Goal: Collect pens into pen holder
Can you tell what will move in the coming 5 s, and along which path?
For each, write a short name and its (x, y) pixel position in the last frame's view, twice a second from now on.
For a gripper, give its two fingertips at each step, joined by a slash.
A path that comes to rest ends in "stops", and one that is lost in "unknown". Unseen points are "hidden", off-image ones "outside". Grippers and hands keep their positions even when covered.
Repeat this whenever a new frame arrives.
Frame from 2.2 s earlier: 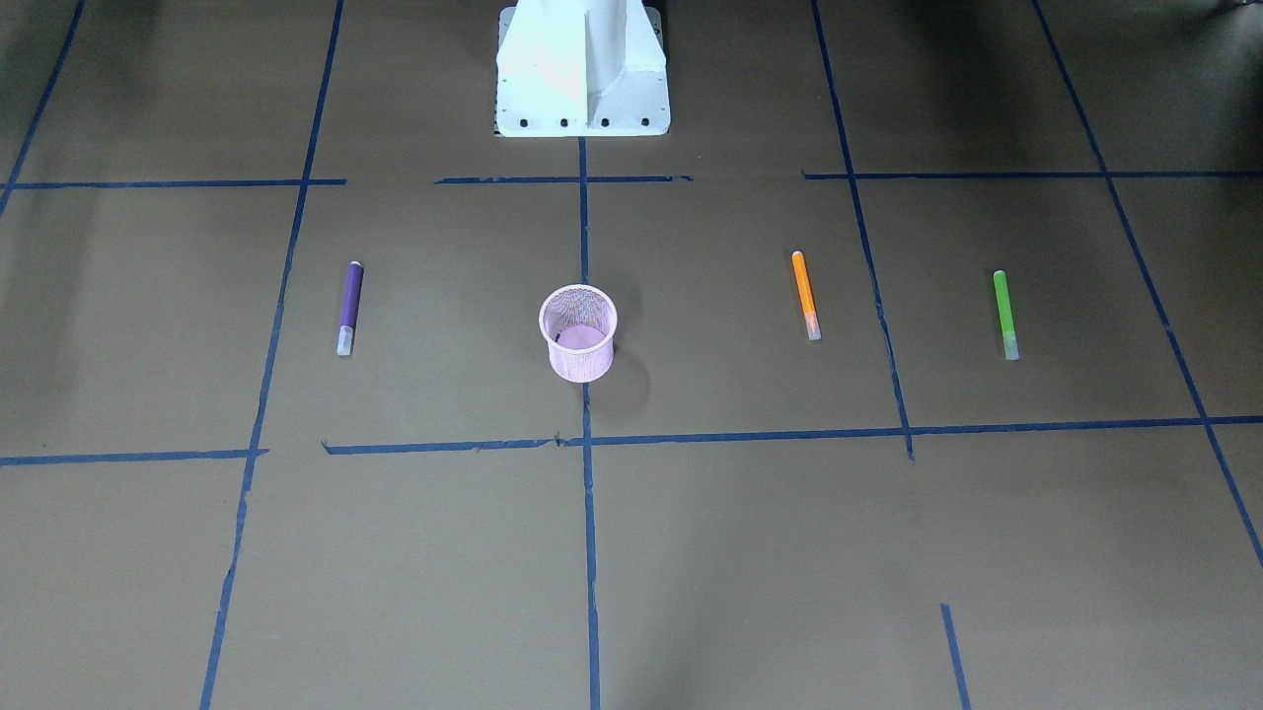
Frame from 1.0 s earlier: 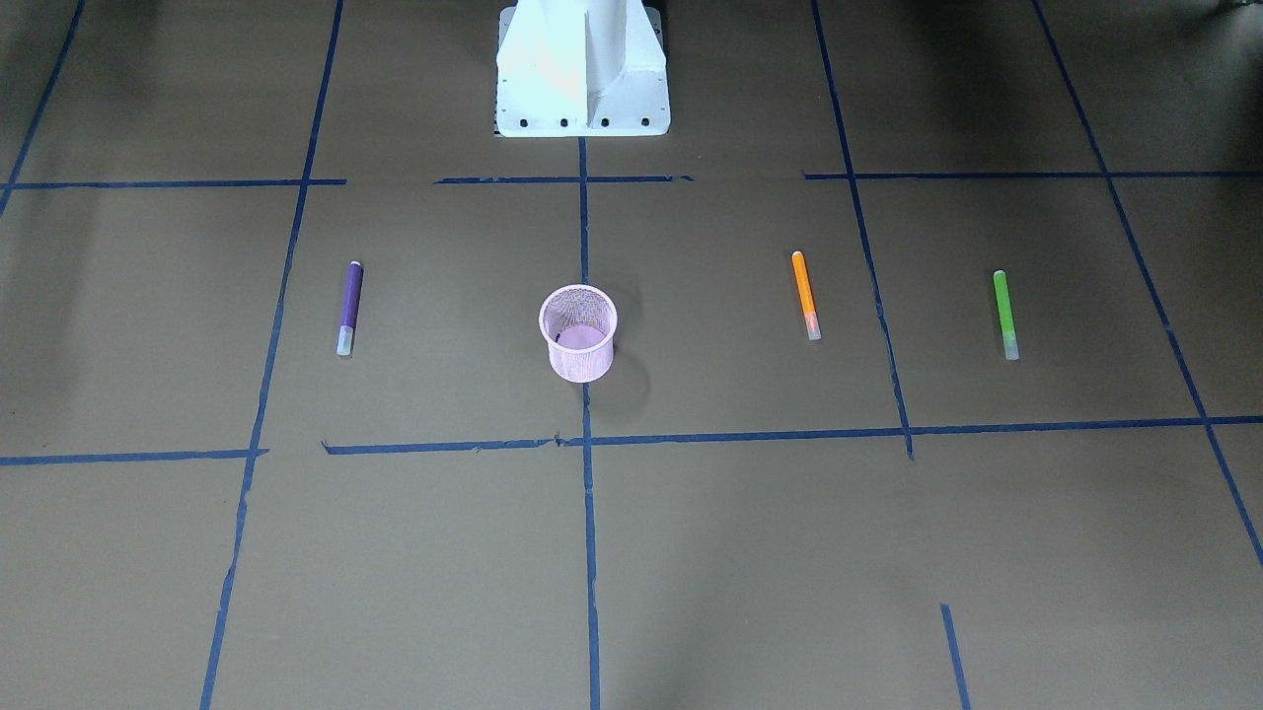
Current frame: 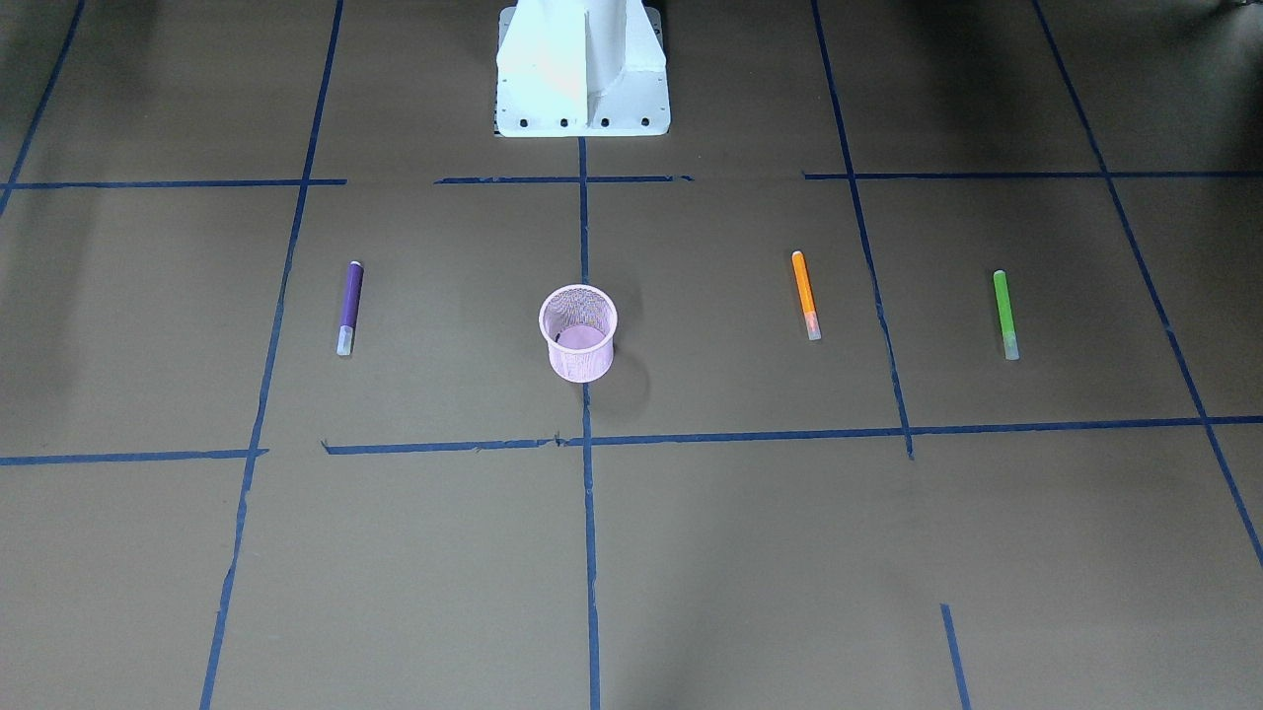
robot's left gripper: outside outside/(1190, 215) (1146, 281)/(1079, 255) (1088, 314)/(1023, 294) (1074, 337)/(1010, 320) (1059, 336)/(1002, 325) (1044, 334)/(990, 325) (1033, 332)/(982, 323) (1023, 332)/(986, 325) (1017, 331)/(987, 325) (1009, 329)/(995, 326)

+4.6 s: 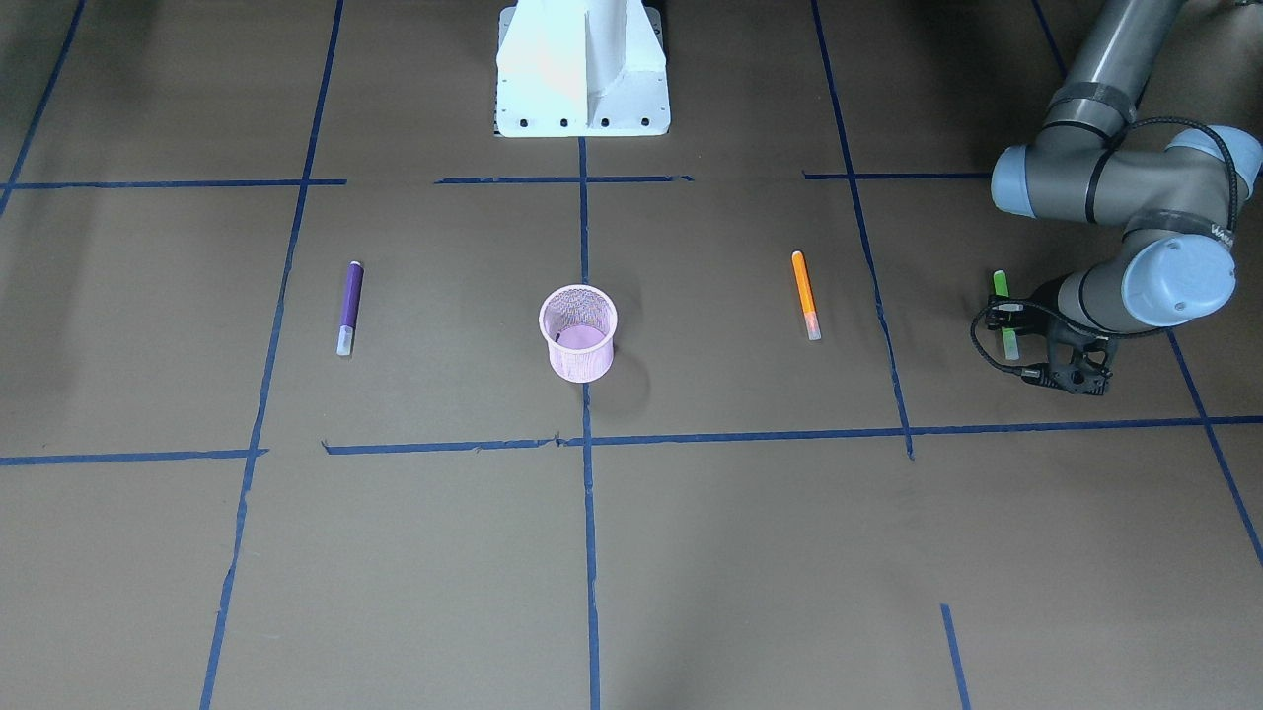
green pen: (1004, 314) (1003, 317) (954, 323) (876, 298) (767, 291) (656, 286) (562, 285) (574, 303) (578, 319) (572, 331) (572, 331)
robot's left gripper: (1015, 330)/(989, 325) (1005, 330)/(994, 327) (961, 334)/(949, 329) (879, 314)/(866, 306) (730, 269)/(717, 259) (598, 263)/(585, 255) (554, 298)/(542, 292) (569, 320)/(557, 314) (580, 316)/(562, 307) (608, 319)/(547, 292) (675, 361)/(598, 334)

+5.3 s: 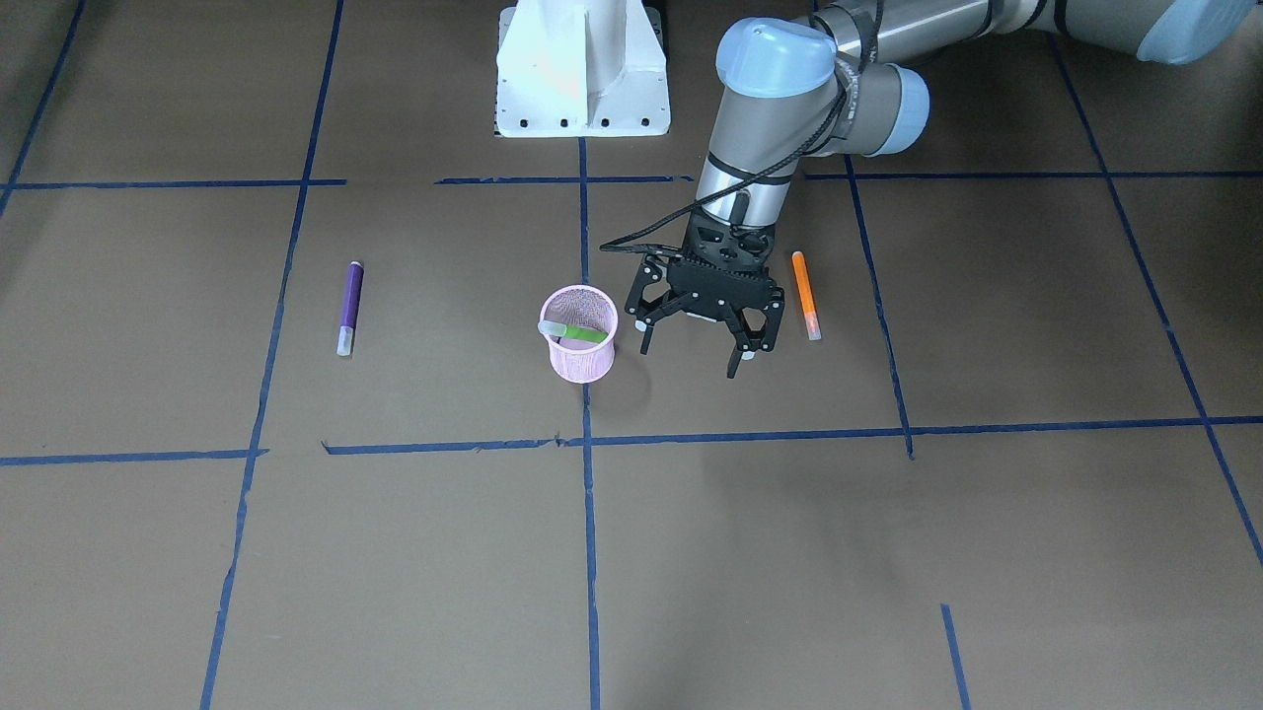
robot's left gripper: (722, 374)/(643, 352) (730, 371)/(650, 351) (734, 366)/(652, 345) (735, 363)/(654, 344) (735, 363)/(654, 344) (736, 364)/(655, 345) (737, 364)/(655, 345) (734, 364)/(653, 344) (740, 366)/(660, 345) (751, 368)/(672, 348) (761, 369)/(683, 350)
robot's right gripper: outside outside outside outside outside outside outside outside outside (100, 381)/(84, 390) (383, 353)/(368, 361)

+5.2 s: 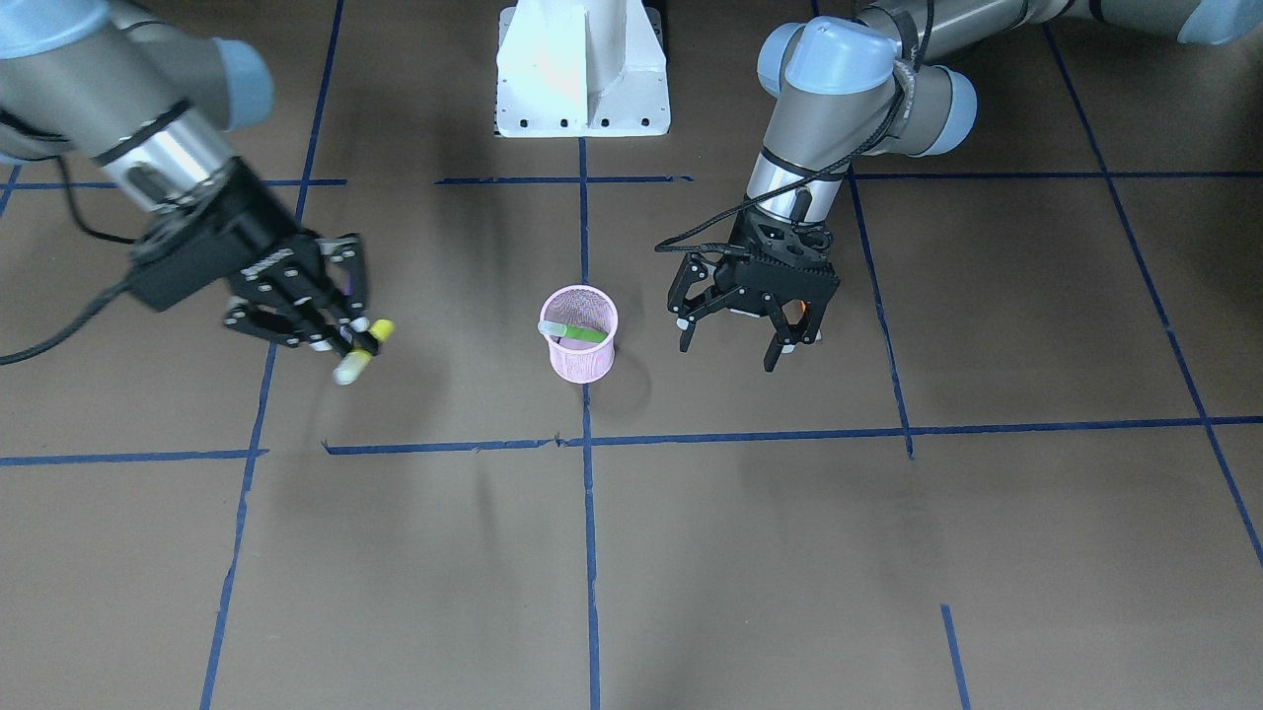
yellow pen: (363, 351) (438, 338) (513, 326) (589, 313) (592, 322) (588, 331) stops
robot's left gripper: (763, 369)/(685, 350) (771, 370)/(694, 352) (773, 370)/(696, 352) (773, 370)/(696, 352) (789, 365)/(715, 349) (810, 307)/(742, 299) (827, 267)/(759, 264) (851, 295)/(785, 292) (843, 307)/(783, 306) (828, 316)/(785, 315) (815, 320)/(797, 319)
robot's right gripper: (459, 341)/(444, 349) (575, 334)/(560, 341) (612, 329)/(597, 334) (608, 318)/(595, 323) (616, 306)/(570, 323) (564, 309)/(481, 338) (448, 332)/(360, 355) (391, 319)/(304, 337) stops

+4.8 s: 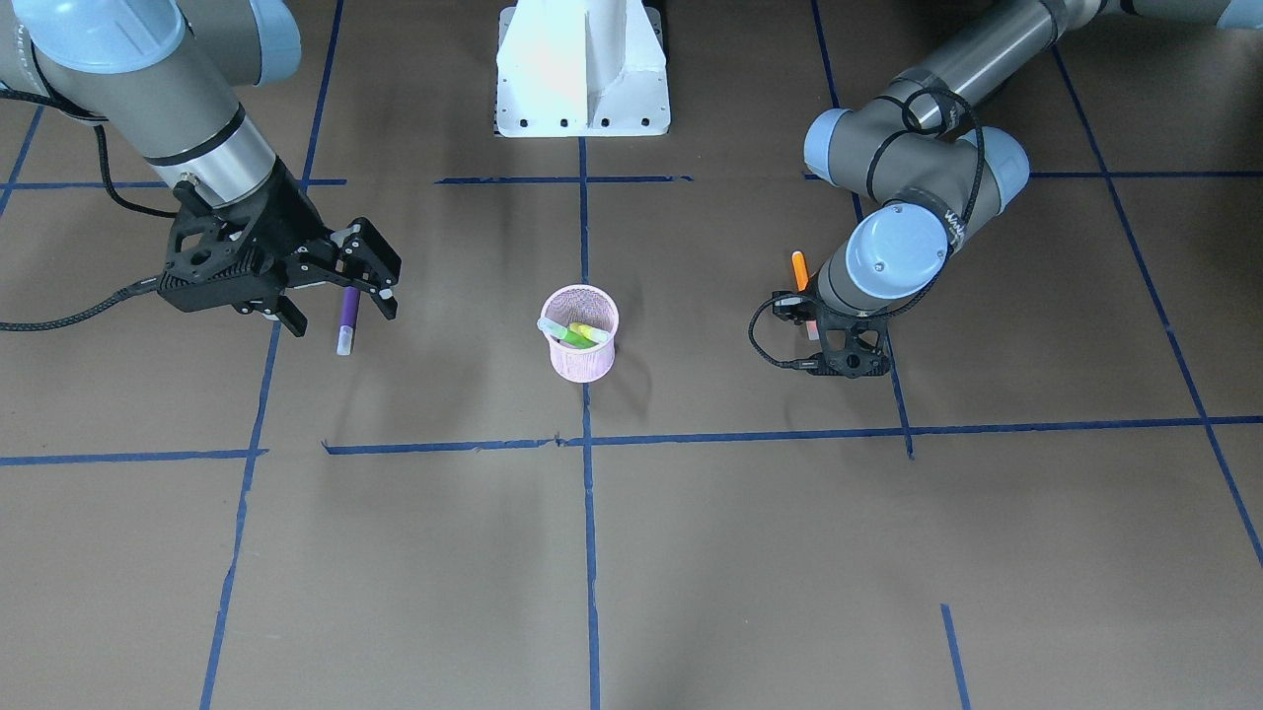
orange pen: (805, 294) (793, 295) (780, 296) (722, 295) (661, 295) (600, 294) (591, 298) (592, 303) (594, 308) (600, 325) (602, 331)
robot's left gripper: (818, 319)/(794, 319) (812, 320)/(800, 320) (786, 320)/(774, 319) (714, 326)/(700, 321) (644, 322)/(629, 314) (596, 301)/(581, 293) (588, 282)/(572, 276) (588, 280)/(573, 274) (595, 282)/(577, 275) (620, 284)/(564, 264) (617, 250)/(556, 225)

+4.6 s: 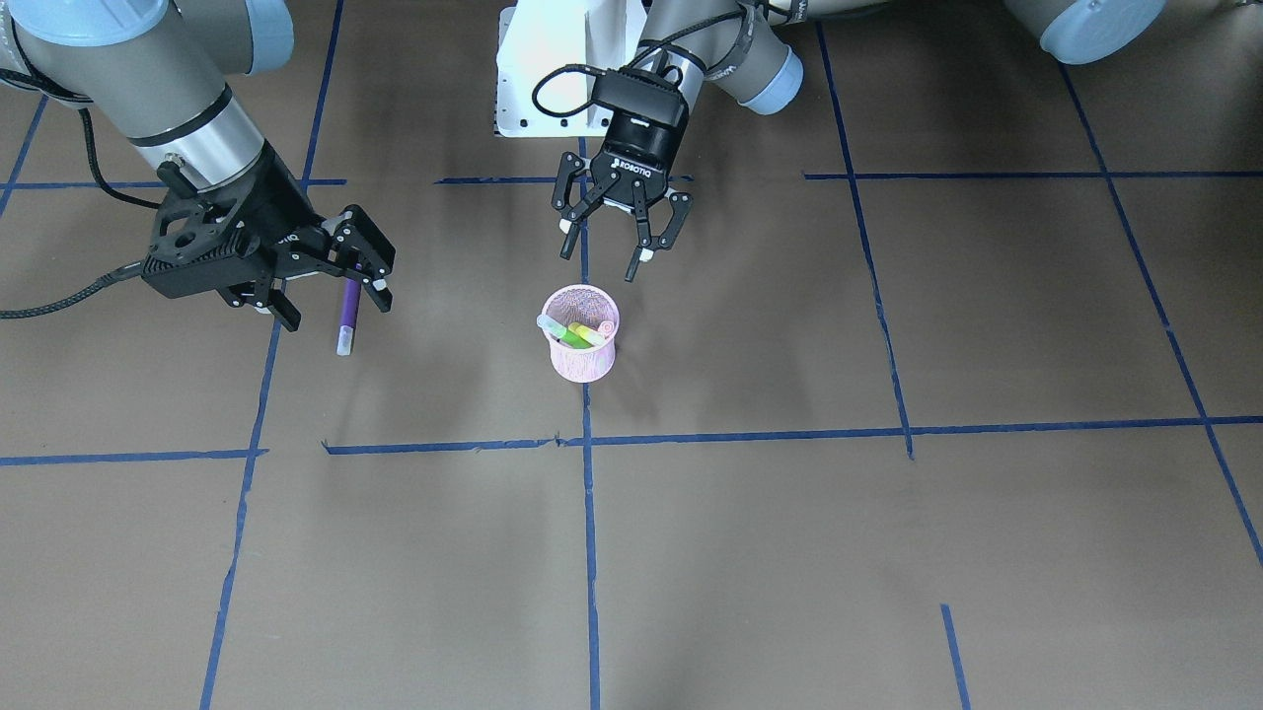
purple pen: (349, 308) (349, 308) (349, 308) (349, 308) (349, 308) (349, 308) (349, 308) (349, 308) (360, 302) (386, 290) (403, 282)
robot's left gripper: (622, 281)/(562, 259) (619, 241)/(558, 216) (652, 280)/(592, 255) (734, 335)/(659, 306) (815, 337)/(733, 310) (834, 332)/(753, 308) (834, 331)/(753, 308) (835, 330)/(754, 307) stops
robot's right gripper: (383, 307)/(297, 327) (394, 308)/(313, 323) (404, 327)/(328, 333) (412, 329)/(340, 330) (397, 321)/(328, 319) (379, 332)/(313, 330) (364, 329)/(330, 328) (358, 327)/(331, 325) (355, 323)/(342, 323) (390, 298)/(377, 299) (464, 295)/(448, 297)

